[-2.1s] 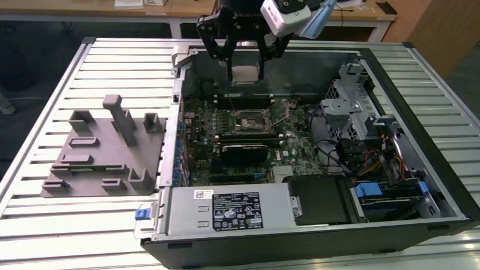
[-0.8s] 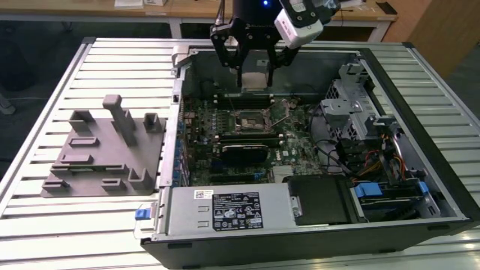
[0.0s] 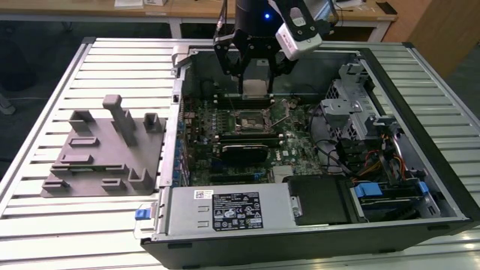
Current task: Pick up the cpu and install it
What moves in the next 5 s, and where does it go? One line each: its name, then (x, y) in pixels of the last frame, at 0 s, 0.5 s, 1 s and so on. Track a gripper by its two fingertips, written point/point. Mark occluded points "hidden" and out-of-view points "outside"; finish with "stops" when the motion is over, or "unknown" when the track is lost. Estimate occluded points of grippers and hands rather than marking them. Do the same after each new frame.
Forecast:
silver square CPU: (255, 88) (255, 91) (254, 94) (254, 97) (254, 100) (254, 102) (254, 104) stops
gripper: (266, 94)/(242, 94) (265, 98)/(242, 98) (265, 101)/(241, 101) (264, 104)/(241, 104) (264, 106)/(241, 106) (264, 109)/(241, 109) (264, 111)/(242, 111) stops

